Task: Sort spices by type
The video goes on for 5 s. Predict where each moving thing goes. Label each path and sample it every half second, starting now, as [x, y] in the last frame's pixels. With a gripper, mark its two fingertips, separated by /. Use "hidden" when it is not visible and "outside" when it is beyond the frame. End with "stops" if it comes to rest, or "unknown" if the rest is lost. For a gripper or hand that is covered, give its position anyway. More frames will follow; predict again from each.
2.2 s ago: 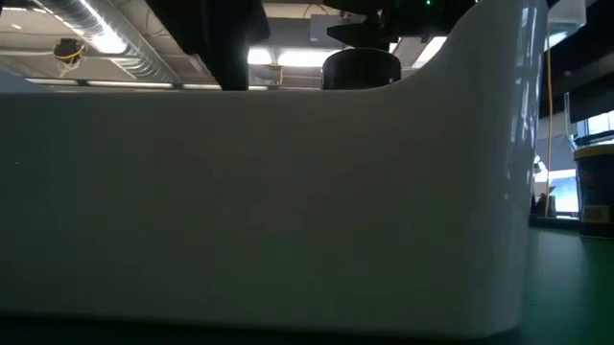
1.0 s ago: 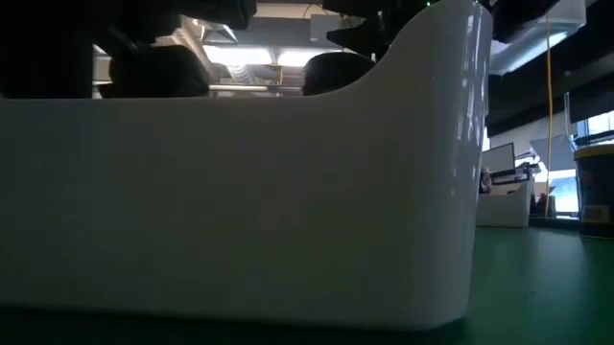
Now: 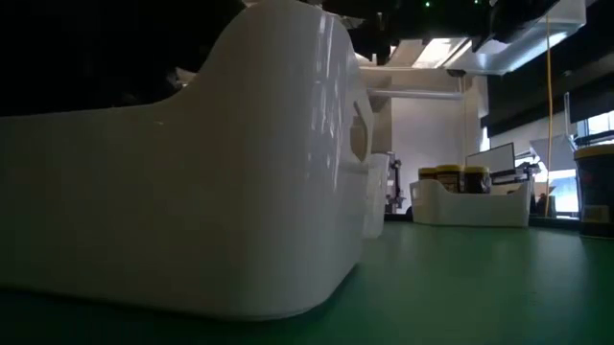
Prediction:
green spice jar with black lid: hidden [153, 73] [172, 53] [202, 21] [210, 15] [208, 12] [195, 22] [156, 30] [97, 66] hidden hidden
left gripper: [86, 187]/[115, 177] [89, 130]/[107, 120] [121, 73]/[131, 62] [167, 34]/[175, 26] [175, 29]/[183, 21] [173, 25]/[181, 18] [161, 31]/[169, 23] [128, 31]/[135, 21] [72, 64]/[82, 53] [15, 137]/[33, 127] [34, 168]/[56, 158]
right gripper: [324, 36]/[321, 7] [323, 32]/[313, 3] [301, 28]/[292, 1] [268, 27]/[267, 2] [255, 25]/[255, 2] [251, 22]/[251, 3] [257, 26]/[256, 6] [271, 32]/[266, 9] [306, 77]/[301, 62] [321, 101]/[315, 88] [321, 100]/[314, 88]

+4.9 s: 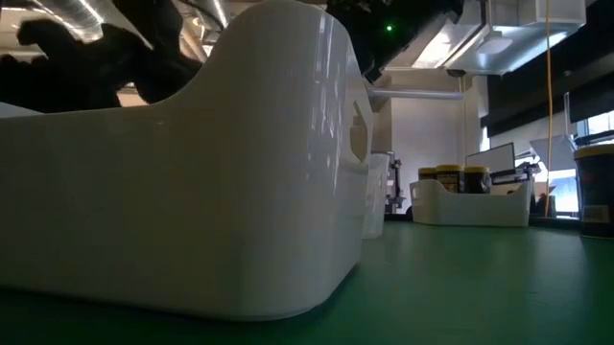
green spice jar with black lid: hidden hidden hidden hidden hidden hidden hidden hidden [67, 54] [96, 58] [121, 103]
left gripper: [38, 168]/[58, 158] [14, 168]/[48, 158] [31, 129]/[56, 121] [49, 114]/[58, 105] [40, 113]/[51, 112] [25, 117]/[39, 116] [7, 146]/[25, 142] [2, 172]/[21, 167] [30, 89]/[56, 81] [76, 42]/[106, 28] [94, 98]/[127, 84]
right gripper: [321, 101]/[315, 88] [319, 98]/[313, 85] [319, 98]/[313, 85] [319, 98]/[313, 86] [318, 99]/[312, 87] [317, 100]/[311, 87] [317, 99]/[311, 87] [317, 99]/[311, 86] [326, 97]/[321, 85] [333, 96]/[328, 84] [334, 96]/[328, 83]

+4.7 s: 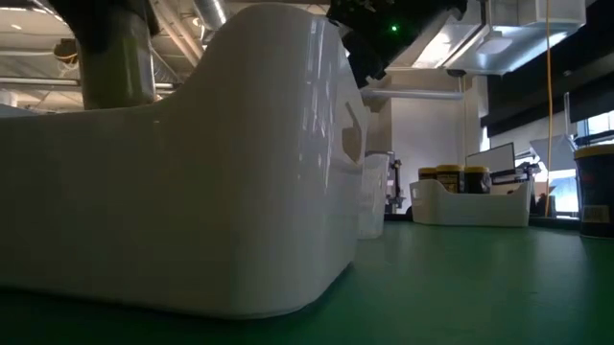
green spice jar with black lid: [115, 60] [125, 132] [125, 153] stops
left gripper: [94, 50]/[125, 34] [94, 129]/[129, 117] [84, 136]/[125, 125] [100, 66]/[127, 94] [90, 57]/[99, 56] [87, 62]/[97, 61] outside outside outside outside outside
right gripper: [334, 96]/[328, 83] [334, 96]/[328, 83] [335, 96]/[328, 82] [333, 94]/[326, 81] [329, 88]/[322, 75] [326, 84]/[318, 70] stops

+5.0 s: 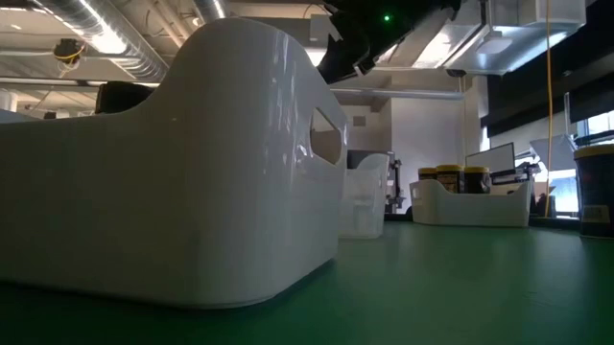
dark spice jar with pale label: hidden hidden hidden [142, 23] [234, 15] hidden hidden hidden hidden hidden hidden
left gripper: outside outside outside [77, 11]/[113, 0] [248, 19]/[286, 23] [265, 63]/[305, 60] [278, 133]/[314, 130] [275, 158]/[315, 157] [269, 158]/[321, 155] [275, 92]/[327, 88] outside
right gripper: [325, 83]/[318, 69] [324, 81]/[319, 72] [384, 49]/[380, 42] [387, 62]/[383, 56] [373, 64]/[371, 59] [360, 53]/[358, 48] [359, 59]/[357, 54] [360, 65]/[358, 60] stops

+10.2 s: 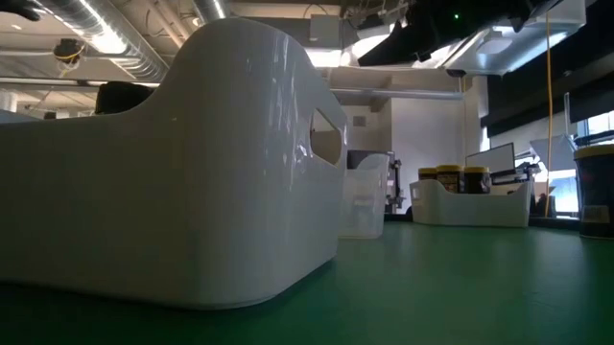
dark spice jar: hidden hidden hidden hidden hidden hidden hidden hidden hidden [88, 56] [165, 54]
left gripper: outside outside outside outside outside outside outside outside outside [84, 65]/[115, 67] [159, 67]/[188, 63]

